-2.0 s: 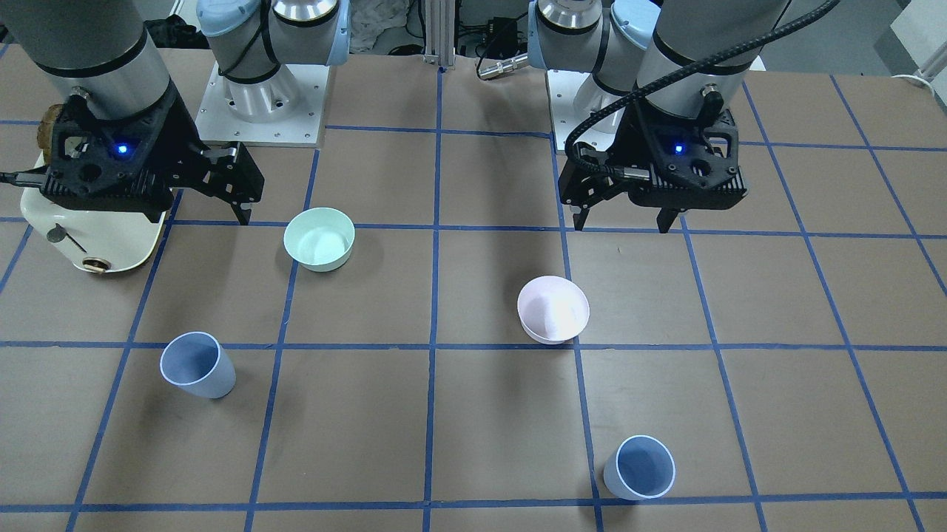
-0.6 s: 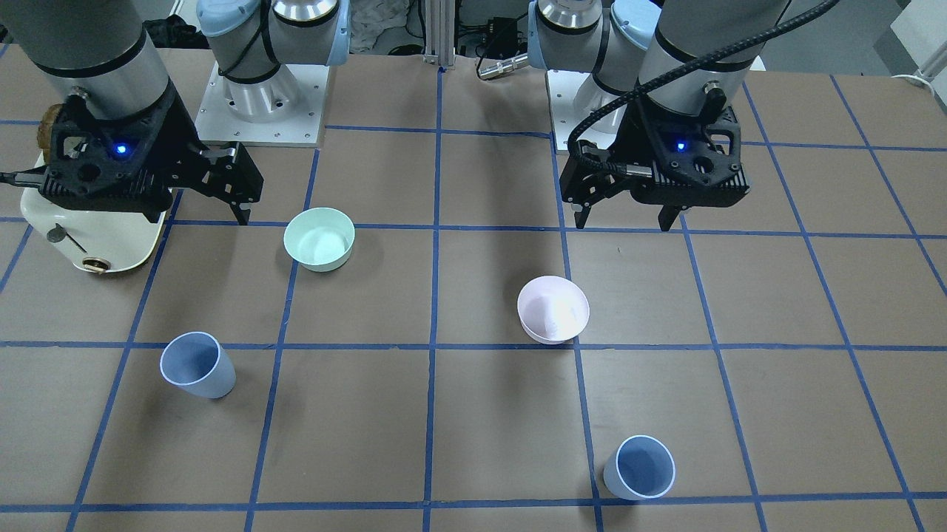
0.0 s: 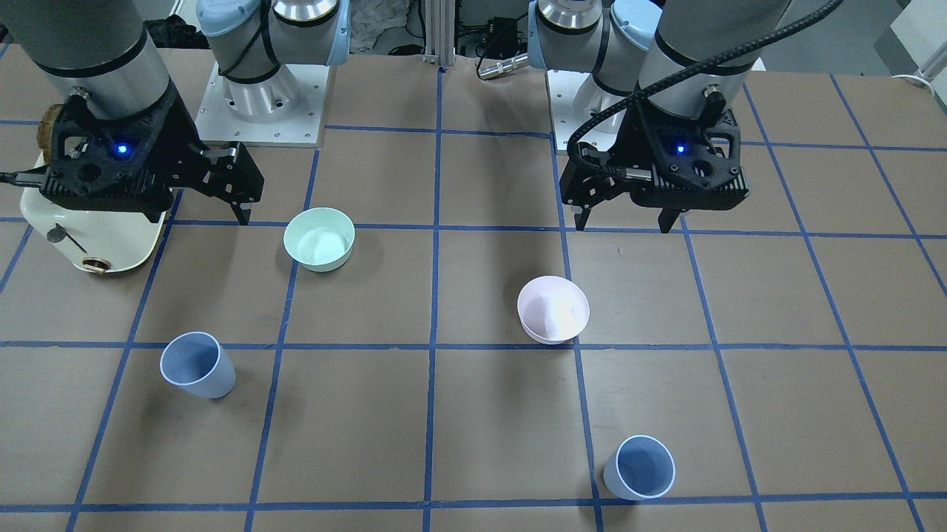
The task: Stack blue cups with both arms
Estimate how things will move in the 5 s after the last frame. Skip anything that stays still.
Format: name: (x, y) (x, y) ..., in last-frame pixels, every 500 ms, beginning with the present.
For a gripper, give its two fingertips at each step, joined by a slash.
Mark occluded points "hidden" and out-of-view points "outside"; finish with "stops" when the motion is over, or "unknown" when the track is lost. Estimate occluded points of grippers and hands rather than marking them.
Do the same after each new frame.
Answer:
blue cup: (639, 468) (639, 468) (639, 468) hidden (639, 468) (588, 433) (505, 375) (445, 329) (443, 318) stops
robot's left gripper: (656, 229)/(580, 227) (646, 287)/(575, 286) (653, 412)/(582, 414) (641, 461)/(575, 463) (629, 462)/(599, 464) (589, 457)/(586, 457) (456, 393)/(453, 393) (421, 323)/(419, 323) (421, 314)/(419, 314) (434, 317)/(409, 319) (494, 301)/(431, 306)

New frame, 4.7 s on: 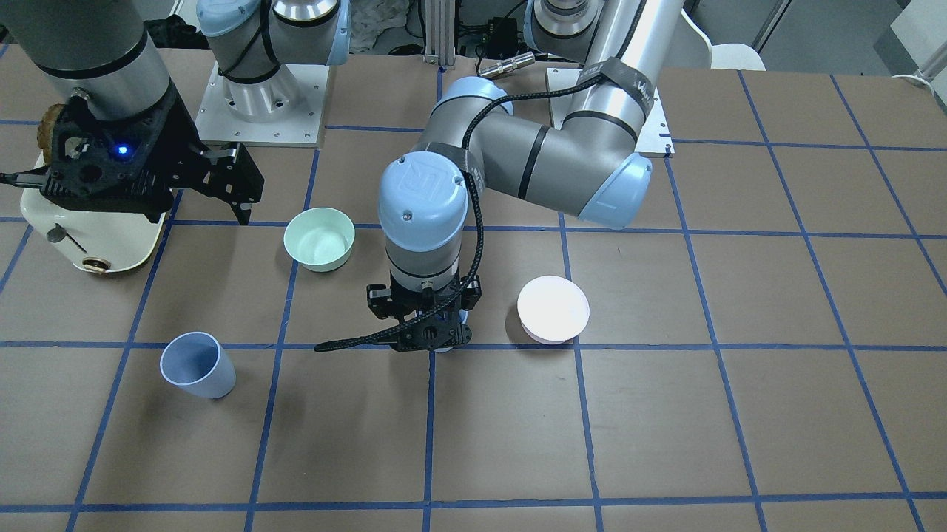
blue cup: (197, 365) (197, 365) (197, 365) (197, 365) (197, 365) (205, 359) (215, 353) (256, 337) (379, 296) (412, 293) (426, 298)
robot's left gripper: (446, 315)/(407, 319) (530, 291)/(462, 292) (622, 248)/(549, 245) (637, 206)/(566, 201) (646, 208)/(574, 205) (647, 203)/(575, 201) stops
robot's right gripper: (243, 219)/(162, 216) (231, 225)/(150, 222) (184, 276)/(112, 267) (179, 332)/(116, 324) (182, 347)/(132, 340) (177, 353)/(153, 349) (169, 354)/(166, 353) (219, 331)/(215, 331) (353, 284)/(350, 284) (408, 266)/(405, 266) (414, 273)/(411, 273)

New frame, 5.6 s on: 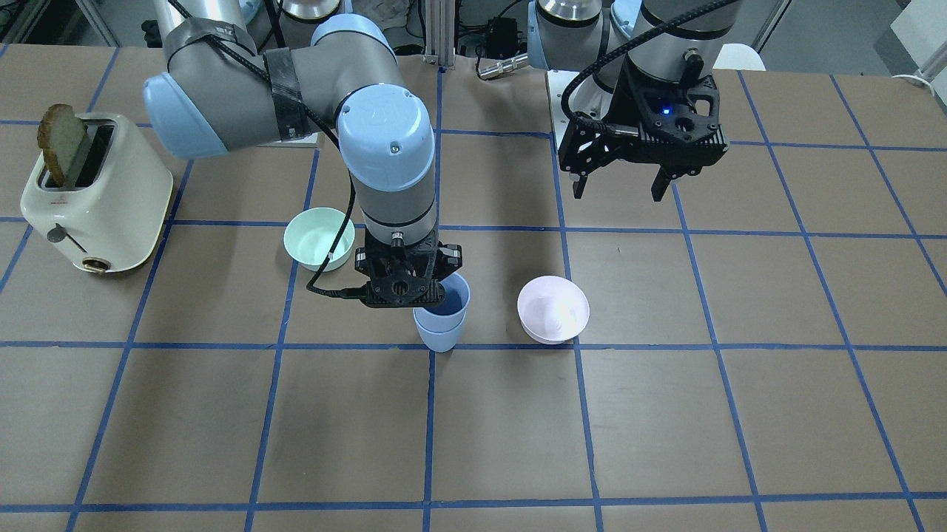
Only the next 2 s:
robot's right gripper: (419, 285)/(408, 286) (416, 296)/(359, 295) (295, 256)/(220, 253) (230, 205)/(150, 205) (219, 200)/(137, 199)

